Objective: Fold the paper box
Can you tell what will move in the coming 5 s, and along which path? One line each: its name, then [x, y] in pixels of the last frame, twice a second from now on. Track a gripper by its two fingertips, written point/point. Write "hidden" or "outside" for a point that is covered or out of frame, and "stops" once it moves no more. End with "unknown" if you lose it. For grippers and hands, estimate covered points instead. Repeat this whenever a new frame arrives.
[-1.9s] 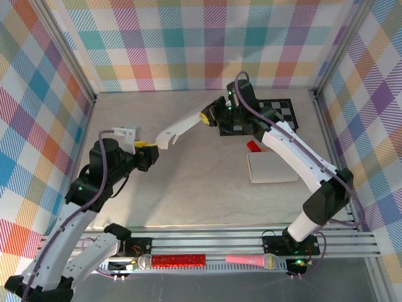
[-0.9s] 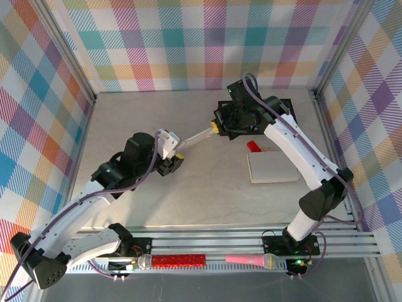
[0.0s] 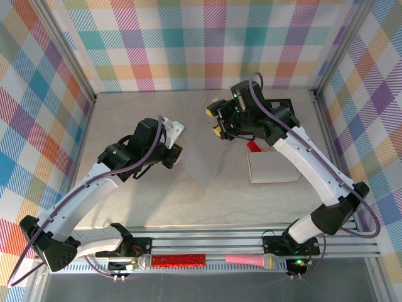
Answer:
white paper box: [202, 145] [202, 149] [203, 152] [203, 155] [210, 163] [204, 162] [201, 163] [199, 164] stops
robot's left gripper: [179, 148]/[180, 148] [179, 150]/[179, 150] [179, 150]/[179, 150] [178, 151]/[179, 151] [170, 151]/[179, 157] [142, 161]/[153, 160] [142, 169]/[151, 167] [149, 176]/[155, 174] [148, 175]/[154, 174] [160, 177]/[167, 176] [161, 184]/[170, 184]
robot's right gripper: [209, 112]/[215, 126] [196, 108]/[201, 119] [197, 116]/[201, 122] [200, 120]/[201, 121] [203, 131]/[203, 131] [194, 133]/[194, 133] [189, 142]/[189, 142] [186, 142]/[186, 142] [186, 150]/[186, 150] stops

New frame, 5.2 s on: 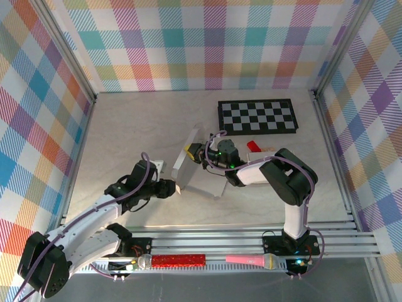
white paper box: [199, 165] [199, 164] [199, 162] [199, 160] [199, 159] [199, 158] [201, 156] stops
robot's left gripper: [165, 185]/[174, 186] [168, 181]/[177, 183] [171, 177]/[179, 179] [173, 173]/[178, 174] [176, 170]/[182, 171] [175, 166]/[182, 166] [176, 161]/[182, 161] [177, 157]/[181, 157] [176, 154]/[179, 154] [176, 151]/[176, 151] [173, 152]/[173, 152]
robot's right gripper: [186, 148]/[186, 148] [186, 147]/[186, 147] [185, 143]/[185, 143] [184, 142]/[184, 142] [185, 141]/[185, 141] [187, 139]/[187, 139] [189, 137]/[189, 137] [190, 135]/[190, 135] [190, 135]/[190, 135] [190, 134]/[190, 134] [187, 137]/[190, 148]

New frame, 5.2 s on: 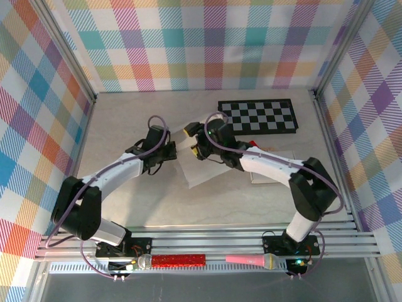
white paper box: [201, 154] [197, 155] [195, 165] [198, 168] [201, 171] [202, 172] [203, 172] [203, 172] [204, 174] [198, 177] [198, 173]
robot's left gripper: [171, 150]/[171, 150] [166, 153]/[166, 153] [164, 162]/[164, 162] [169, 166]/[169, 166] [171, 167]/[171, 167] [173, 167]/[173, 167] [173, 165]/[175, 165] [175, 165]/[176, 165] [175, 165]/[175, 165] [169, 164]/[169, 164] [168, 164]/[168, 164]
robot's right gripper: [185, 131]/[191, 147] [210, 124]/[220, 137] [207, 132]/[217, 145] [191, 139]/[196, 150] [192, 143]/[193, 145] [194, 142]/[194, 143] [195, 144]/[195, 144] [195, 146]/[195, 146] [195, 146]/[196, 147] [229, 125]/[233, 132] [238, 154]/[242, 157]

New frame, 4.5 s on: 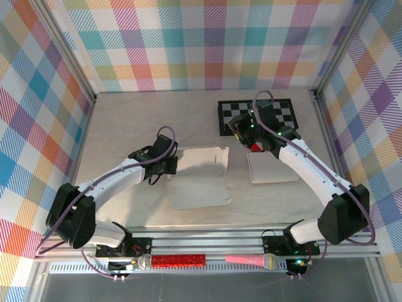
white paper box: [198, 177] [198, 173] [199, 152] [203, 144] [203, 140] [205, 141] [208, 142] [210, 143] [211, 143] [210, 146] [213, 150]
robot's left gripper: [169, 164]/[169, 164] [168, 164]/[168, 164] [176, 149]/[176, 149] [182, 147]/[183, 147] [185, 144]/[185, 144] stops
robot's right gripper: [229, 125]/[234, 132] [238, 154]/[242, 157] [236, 130]/[240, 133] [233, 124]/[235, 127] [232, 122]/[234, 124] [227, 121]/[231, 123] [221, 126]/[227, 125] [227, 128]/[228, 128] [232, 126]/[232, 126] [233, 129]/[233, 129] [234, 131]/[234, 131]

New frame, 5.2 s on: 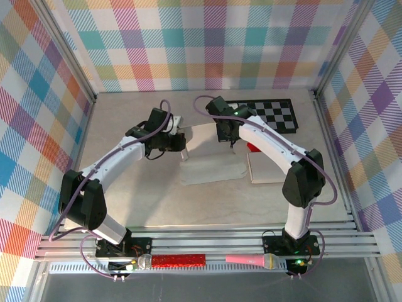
white paper box: [212, 154] [206, 163] [203, 165] stops
robot's left gripper: [183, 144]/[183, 144] [180, 159]/[181, 159] [182, 157]/[183, 157] [175, 157]/[183, 157] [171, 162]/[181, 160] [179, 161]/[179, 160] [179, 160]/[179, 160] [174, 156]/[183, 156] [177, 158]/[184, 158] [181, 159]/[185, 159] [182, 158]/[182, 158]
robot's right gripper: [233, 133]/[233, 133] [228, 153]/[228, 153] [228, 155]/[228, 155] [228, 158]/[228, 158] [227, 155]/[228, 155] [228, 157]/[228, 157] stops

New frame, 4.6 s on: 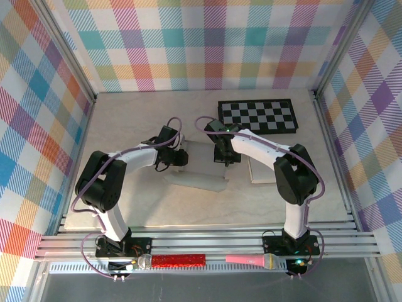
robot's left gripper: [180, 160]/[185, 160] [182, 157]/[182, 157] [179, 157]/[179, 157] [179, 158]/[180, 158] [182, 153]/[185, 153] [182, 154]/[184, 154] [180, 155]/[180, 155] [179, 156]/[179, 156] [178, 160]/[179, 160] [176, 159]/[176, 159] [174, 154]/[183, 155]

